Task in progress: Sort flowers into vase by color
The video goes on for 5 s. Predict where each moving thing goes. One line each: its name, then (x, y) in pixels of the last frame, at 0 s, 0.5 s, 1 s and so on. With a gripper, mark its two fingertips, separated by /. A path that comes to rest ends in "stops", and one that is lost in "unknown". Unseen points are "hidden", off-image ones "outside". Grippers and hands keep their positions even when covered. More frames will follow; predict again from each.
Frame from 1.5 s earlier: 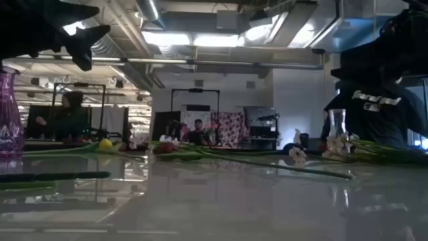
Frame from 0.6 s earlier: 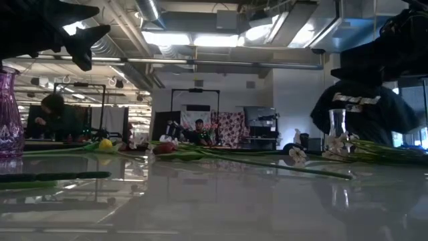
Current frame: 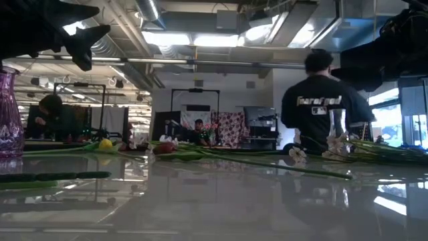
yellow tulip with broad leaves: (116, 149) (116, 149) (116, 149) (116, 149) (116, 149) (117, 149) (118, 149) hidden hidden hidden (29, 3)
robot's left gripper: (111, 22)/(101, 6) (111, 22)/(101, 6) outside (132, 12)/outside (138, 84)/(147, 82) (102, 128)/(116, 128) (102, 145)/(115, 142) (107, 153)/(113, 152) (145, 108)/(145, 107) outside outside

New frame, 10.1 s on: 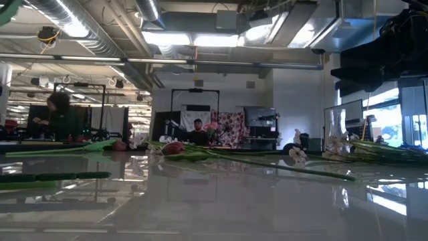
yellow tulip with broad leaves: (3, 11) (3, 12) (3, 12) (3, 12) (3, 12) (3, 12) (5, 13) (7, 15) (8, 19) (11, 21) (14, 27)

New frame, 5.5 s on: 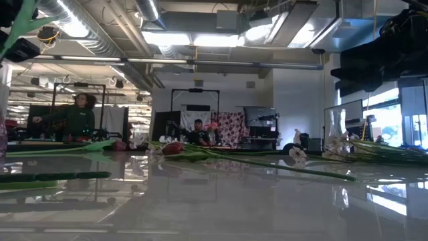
yellow tulip with broad leaves: (17, 32) (22, 38) (27, 43) (29, 47) (29, 47) (31, 49) (33, 51) stops
purple glass vase: (0, 120) (2, 118) (4, 115) (5, 113) (5, 113) (8, 113) (12, 113) (16, 112) stops
robot's left gripper: outside outside (2, 65)/outside (8, 65)/outside outside (16, 65)/outside (18, 57)/outside (69, 1)/outside outside outside outside
robot's right gripper: (339, 57)/(330, 74) (339, 57)/(330, 74) (339, 57)/(330, 74) (339, 57)/(330, 74) (339, 57)/(330, 74) (339, 57)/(330, 74) (339, 57)/(330, 74) (339, 57)/(330, 74) (335, 60)/(330, 76) (330, 73)/(339, 83) (330, 74)/(339, 84)

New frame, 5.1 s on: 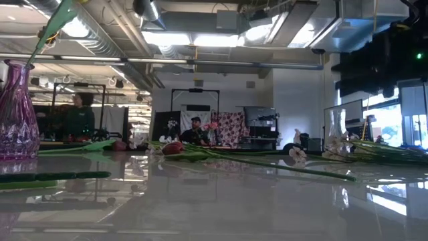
long-stemmed yellow flower: (209, 149) (209, 149) (209, 149) (209, 149) (209, 149) (209, 149) (209, 146) (207, 125) (196, 46) hidden hidden
white blossom sprig: (167, 145) (167, 145) (167, 145) (167, 145) (167, 145) (167, 145) (167, 145) (162, 145) (151, 145) stops
robot's right gripper: (330, 69)/(338, 82) (327, 8)/(327, 36) outside (218, 56)/(232, 64) (242, 135)/(246, 134) (245, 154)/(248, 153) (247, 156)/(247, 156) (235, 125)/(235, 125) (199, 42)/(199, 42) outside outside

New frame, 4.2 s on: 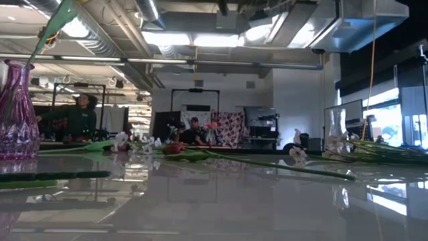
long-stemmed yellow flower: (193, 15) hidden hidden hidden hidden hidden hidden (19, 5) (28, 3) (34, 5) (35, 11)

